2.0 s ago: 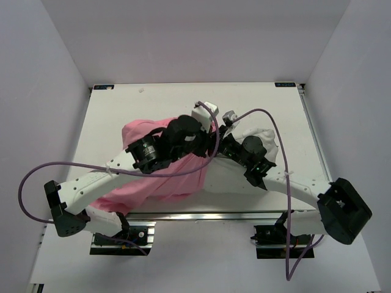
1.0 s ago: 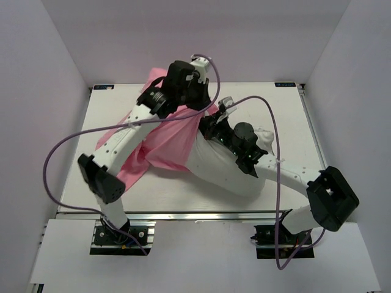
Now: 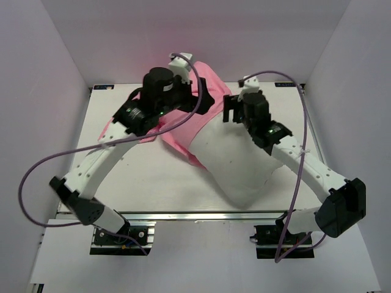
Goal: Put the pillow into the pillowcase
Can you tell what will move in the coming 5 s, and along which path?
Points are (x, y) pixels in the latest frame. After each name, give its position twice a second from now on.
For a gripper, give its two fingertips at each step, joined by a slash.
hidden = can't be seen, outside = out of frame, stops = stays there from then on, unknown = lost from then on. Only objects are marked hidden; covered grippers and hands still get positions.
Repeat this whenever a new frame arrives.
white pillow: (223, 140) (230, 137) (232, 135) (226, 129) (222, 126) (219, 125) (200, 132) (179, 140) (172, 143) stops
pink pillowcase: (177, 112) (182, 110) (183, 110) (185, 107) (186, 105) (183, 103) (159, 126) (133, 150) (122, 160) stops
robot's left gripper: (192, 94)/(213, 99) (160, 131)/(182, 129) (153, 168)/(172, 164) (174, 155)/(193, 154) (187, 141)/(205, 140) (201, 142)/(201, 142) (194, 136)/(194, 136) (184, 158)/(199, 155) (155, 110)/(178, 105) (148, 111)/(166, 111) (151, 111)/(151, 111)
robot's right gripper: (225, 108)/(245, 105) (222, 128)/(241, 117) (218, 168)/(233, 156) (224, 146)/(224, 146) (219, 138)/(219, 138) (211, 131)/(211, 131) (189, 107)/(189, 107) (186, 137)/(190, 134) (200, 149)/(216, 137) (210, 122)/(227, 115) (192, 110)/(202, 102)

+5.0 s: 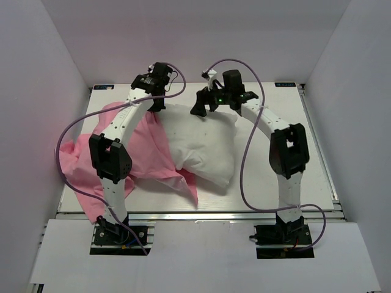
white pillow: (172, 143) (175, 144) (214, 142) (205, 148) (201, 152) (202, 152) (203, 152) (203, 151) (204, 151) (200, 148) (198, 141)
pink pillowcase: (122, 159) (121, 156) (194, 111) (181, 116) (173, 121) (171, 123) (170, 125) (170, 126) (170, 126) (171, 125) (169, 117)
robot's left gripper: (152, 111)/(152, 111) (166, 99)/(166, 99) (225, 116)/(225, 116) (217, 147)/(217, 147) (228, 173)/(228, 173) (210, 156)/(229, 164) (143, 164)/(163, 157) (146, 179)/(164, 172) (149, 187)/(167, 181) (157, 186)/(172, 181) (179, 168)/(179, 168)
robot's right gripper: (190, 112)/(199, 104) (189, 122)/(189, 122) (208, 123)/(208, 123) (226, 135)/(226, 135) (231, 142)/(231, 142) (223, 137)/(239, 138) (232, 145)/(253, 142) (196, 182)/(212, 166) (195, 179)/(205, 173) (199, 166)/(199, 166) (191, 151)/(191, 151)

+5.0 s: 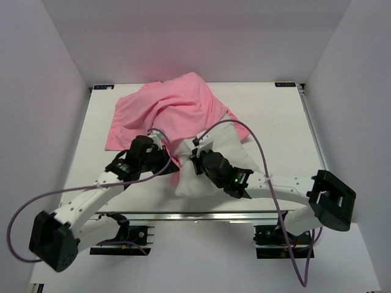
white pillow: (199, 142) (166, 128) (154, 143) (157, 151) (159, 156) (158, 156) (163, 153) (187, 132) (194, 120) (189, 144) (182, 158)
pink pillowcase: (171, 117) (132, 125) (115, 146) (117, 155) (117, 160) (116, 160) (125, 150) (175, 108) (188, 85) (171, 114) (156, 131)
robot's left gripper: (179, 169)/(179, 169) (176, 174)/(176, 174) (169, 183)/(183, 180) (152, 130)/(173, 126) (151, 119)/(171, 122) (151, 127)/(155, 128) (165, 112)/(165, 112) (214, 108)/(214, 108) (206, 158)/(206, 158) (203, 162)/(203, 162) (208, 130)/(208, 130)
robot's right gripper: (192, 154)/(192, 154) (177, 113)/(177, 113) (175, 148)/(191, 139) (206, 148)/(222, 141) (210, 122)/(223, 117) (192, 129)/(200, 122) (185, 137)/(185, 137) (205, 124)/(205, 124) (227, 137)/(227, 137) (221, 143)/(221, 143) (209, 147)/(209, 147)

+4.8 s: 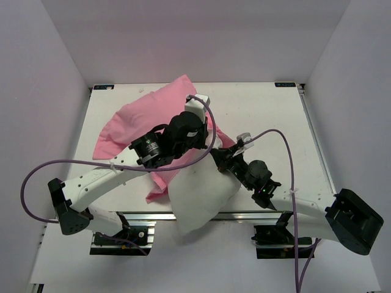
white pillow: (186, 159) (175, 156) (176, 150) (179, 142) (178, 143) (179, 143) (181, 143) (181, 142) (180, 138) stops
pink pillowcase: (160, 132) (148, 129) (156, 122) (164, 113) (142, 129) (137, 134) (138, 134) (147, 126) (174, 111) (192, 115) (192, 115)
robot's left gripper: (208, 133)/(208, 133) (215, 140)/(215, 140) (220, 150)/(220, 150) (226, 179)/(226, 179) (201, 180)/(220, 188) (153, 188)/(175, 183) (141, 195)/(161, 186) (137, 153)/(153, 141) (145, 125)/(162, 118) (162, 130)/(184, 131) (175, 159)/(195, 166)
robot's right gripper: (210, 148)/(210, 148) (201, 143)/(201, 143) (202, 143)/(202, 143) (211, 142)/(211, 142) (223, 129)/(231, 129) (201, 132)/(220, 125) (219, 133)/(238, 127) (217, 118)/(227, 116) (203, 156)/(214, 151) (228, 142)/(246, 141) (236, 156)/(254, 156)

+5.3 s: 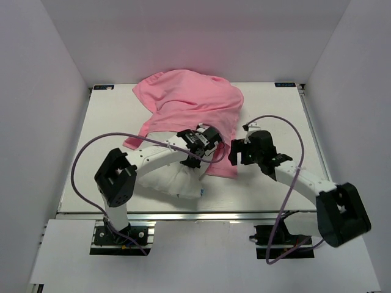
white pillow: (183, 137) (189, 130) (213, 122) (250, 134) (248, 137) (247, 138) (250, 141) (251, 142) (243, 135) (227, 119) (228, 119)
pink pillowcase: (192, 115) (194, 111) (223, 110) (274, 138) (271, 145) (270, 146) (271, 147) (272, 148) (262, 142) (252, 113) (256, 114)
robot's left gripper: (187, 163)/(187, 163) (198, 143)/(198, 143) (207, 105)/(207, 105) (211, 123)/(211, 123) (179, 131)/(202, 128) (177, 113)/(196, 109) (201, 132)/(206, 130) (207, 133)/(207, 133) (229, 133)/(229, 133) (218, 133)/(218, 133) (198, 141)/(213, 140)
robot's right gripper: (229, 157)/(246, 153) (228, 129)/(228, 129) (234, 113)/(234, 113) (230, 146)/(230, 146) (234, 151)/(246, 146) (235, 122)/(252, 120) (224, 128)/(232, 126) (226, 124)/(226, 124) (200, 111)/(200, 111) (201, 128)/(201, 128) (203, 132)/(206, 130)

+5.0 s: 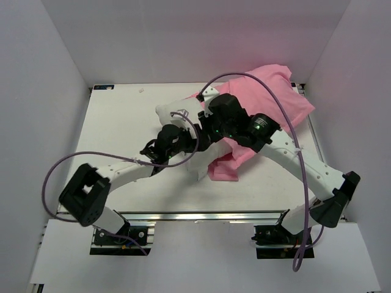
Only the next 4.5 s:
white pillow: (229, 119) (227, 119) (228, 118) (234, 107) (231, 97) (230, 98) (230, 100) (229, 103) (231, 102) (220, 116)
pink pillowcase: (257, 114) (252, 114) (252, 114) (247, 113) (246, 108) (246, 110) (244, 111) (227, 108) (224, 110) (227, 121)
robot's left gripper: (198, 141)/(213, 140) (148, 160)/(165, 150) (136, 177)/(153, 166) (145, 164)/(163, 155) (163, 139)/(179, 129) (174, 137)/(182, 127) (196, 120)/(196, 120) (167, 114)/(167, 114) (154, 132)/(154, 132) (152, 146)/(152, 145)
robot's right gripper: (203, 133)/(206, 130) (184, 135)/(200, 121) (182, 143)/(191, 130) (200, 97)/(200, 97) (210, 76)/(210, 75) (209, 77)/(209, 77) (212, 86)/(212, 86) (216, 103)/(216, 103) (224, 100)/(225, 100) (202, 124)/(204, 122)

